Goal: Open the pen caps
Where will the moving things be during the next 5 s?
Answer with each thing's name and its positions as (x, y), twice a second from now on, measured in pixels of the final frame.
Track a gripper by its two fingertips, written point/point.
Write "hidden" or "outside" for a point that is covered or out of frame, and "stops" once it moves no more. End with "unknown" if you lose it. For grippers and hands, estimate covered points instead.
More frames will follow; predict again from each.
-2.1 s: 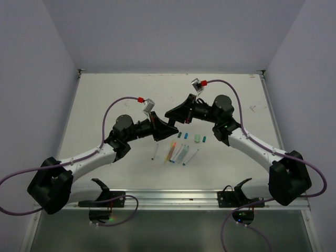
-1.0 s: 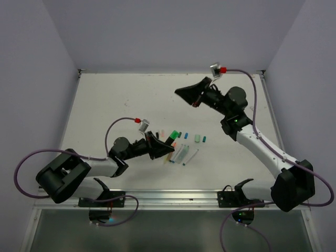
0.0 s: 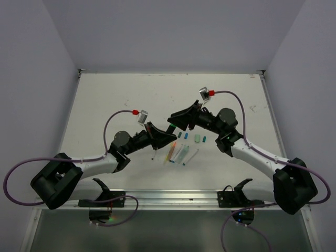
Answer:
robot's right gripper: (168, 119)/(171, 115) (166, 116)/(167, 115) (164, 120)/(165, 119) (164, 122)/(165, 121) (165, 123)/(166, 121) (166, 123)/(166, 122) (166, 122)/(167, 119) (164, 123)/(166, 119) (163, 123)/(164, 121) (162, 124)/(162, 123) (161, 119)/(161, 118)

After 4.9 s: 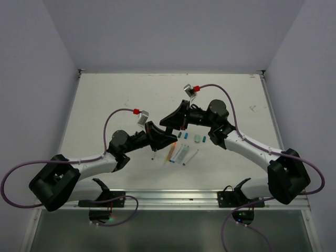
black highlighter with green tip: (168, 133) (180, 98) (182, 116) (176, 127) (173, 131) (172, 132) (172, 131) (172, 128) (172, 155) (157, 133) (145, 144)
robot's left gripper: (177, 137)/(177, 139) (180, 152)/(180, 152) (171, 138)/(175, 146) (174, 124)/(179, 132) (176, 128)/(179, 131) (178, 132)/(179, 133) (178, 132)/(178, 133) (178, 129)/(179, 131) (175, 159)/(176, 160) (162, 135)/(163, 136) (144, 147)/(145, 147)
robot's right gripper: (160, 121)/(161, 120) (177, 84)/(178, 82) (177, 102)/(178, 101) (167, 118)/(168, 117) (165, 119)/(166, 118) (165, 119)/(165, 118) (163, 118)/(164, 116) (164, 114)/(165, 113) (186, 54)/(187, 52) (179, 88)/(181, 88) (159, 112)/(161, 111)

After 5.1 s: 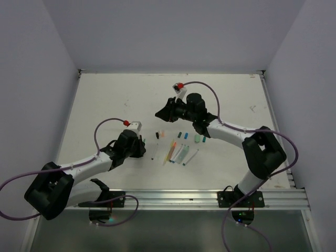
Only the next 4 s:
robot's left gripper: (143, 149)/(144, 149) (141, 150)/(146, 150) (129, 145)/(144, 145) (119, 135)/(137, 133) (113, 129)/(132, 127) (92, 118)/(113, 113) (68, 119)/(91, 111) (69, 121)/(92, 113) unknown
robot's right gripper: (156, 115)/(157, 114) (146, 128)/(147, 127) (140, 134)/(142, 134) (141, 137)/(145, 135) (143, 123)/(153, 117) (196, 94)/(218, 91) (255, 108)/(281, 112) (250, 111)/(276, 114) unknown

